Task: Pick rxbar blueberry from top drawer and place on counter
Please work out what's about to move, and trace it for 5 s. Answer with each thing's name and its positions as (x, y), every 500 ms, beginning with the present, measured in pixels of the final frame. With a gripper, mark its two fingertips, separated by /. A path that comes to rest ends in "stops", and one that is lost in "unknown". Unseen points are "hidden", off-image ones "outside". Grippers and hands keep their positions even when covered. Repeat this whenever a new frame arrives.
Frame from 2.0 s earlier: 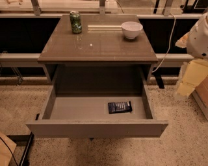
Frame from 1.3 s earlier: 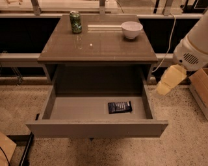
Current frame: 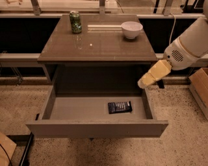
robot gripper with yellow fingers: (140, 85)/(167, 63) (133, 82)/(160, 66) (125, 80)/(153, 70) (123, 81)/(150, 73) (116, 86)/(145, 81) (111, 89)/(141, 86) (109, 91)/(140, 89) (107, 91)/(139, 91) (105, 93)/(137, 94) (103, 95)/(136, 97) (102, 97)/(135, 101)

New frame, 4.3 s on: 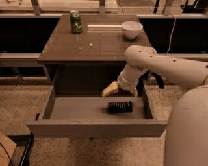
dark blue rxbar blueberry snack bar: (120, 107) (120, 107) (120, 107) (121, 108) (123, 108) (125, 108) (123, 106) (116, 96) (117, 88) (121, 71) (127, 49)
robot gripper with yellow fingers: (103, 95)/(136, 96) (103, 97)/(135, 100) (104, 99)/(136, 103) (108, 104)/(136, 106) (113, 107)/(135, 108) (116, 107)/(133, 107) (116, 105)/(131, 106) (109, 94)/(124, 98) (110, 86)/(125, 90) (114, 69)/(130, 72) (120, 48)/(136, 51)

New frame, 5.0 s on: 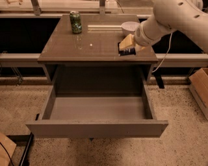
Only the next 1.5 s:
dark blue rxbar blueberry snack bar: (127, 49) (128, 38) (127, 36) (129, 45)
robot gripper with yellow fingers: (120, 48)/(136, 51) (121, 38)/(137, 41) (121, 35)/(136, 38) (122, 37)/(140, 38)

